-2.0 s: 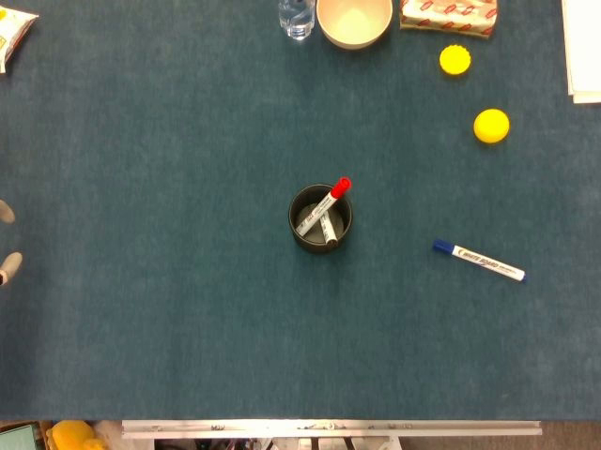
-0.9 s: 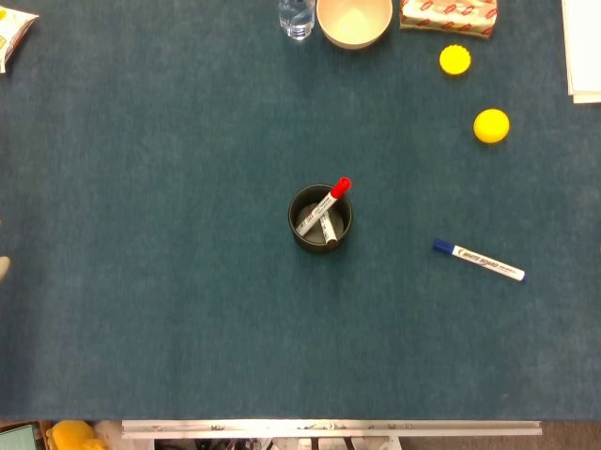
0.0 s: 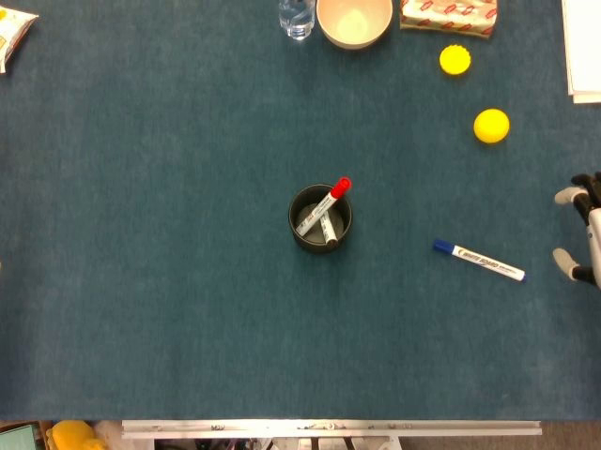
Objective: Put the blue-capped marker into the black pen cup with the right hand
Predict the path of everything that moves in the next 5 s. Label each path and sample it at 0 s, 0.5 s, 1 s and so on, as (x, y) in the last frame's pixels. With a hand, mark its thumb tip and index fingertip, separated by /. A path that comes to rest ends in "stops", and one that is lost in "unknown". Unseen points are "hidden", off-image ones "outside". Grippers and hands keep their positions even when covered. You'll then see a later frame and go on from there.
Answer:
right robot hand: (556, 251)/(557, 200) (539, 269)/(538, 224) (516, 273)/(516, 231) (508, 270)/(508, 228) (489, 273)/(489, 233) (476, 268)/(475, 235) (473, 266)/(472, 235) (471, 265)/(470, 240) (471, 264)/(469, 244) (470, 262)/(467, 247) (466, 260)/(462, 250)

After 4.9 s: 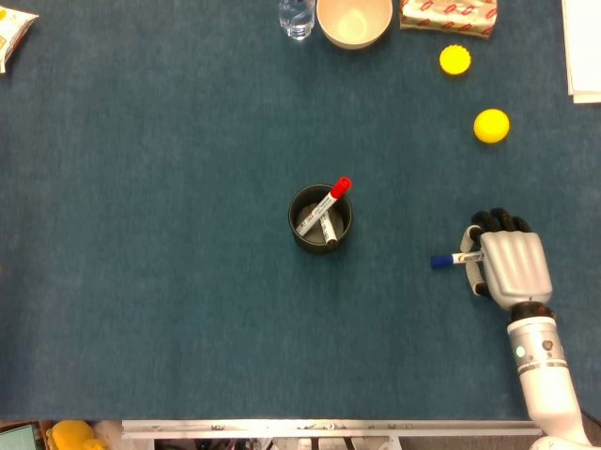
blue-capped marker: (477, 256) (460, 250) (435, 235) (418, 218) (399, 204) (372, 197) (359, 194) (349, 195) (342, 199) (332, 222) (325, 230)
red-capped marker: (323, 206) (323, 206) (323, 206) (323, 206) (323, 206) (323, 206) (323, 206) (323, 206) (323, 206) (322, 206) (300, 228)
black-capped marker: (328, 228) (328, 228) (328, 228) (328, 228) (328, 228) (328, 228) (328, 228) (328, 228) (328, 228) (326, 228) (313, 228)
right robot hand: (469, 262)/(465, 251) (455, 255)/(448, 244) (433, 240)/(425, 228) (419, 223)/(410, 210) (403, 209)/(393, 195) (378, 202)/(366, 188) (366, 199)/(354, 184) (357, 199)/(345, 185) (350, 203)/(339, 189) (332, 227)/(336, 194) (333, 242)/(339, 189)

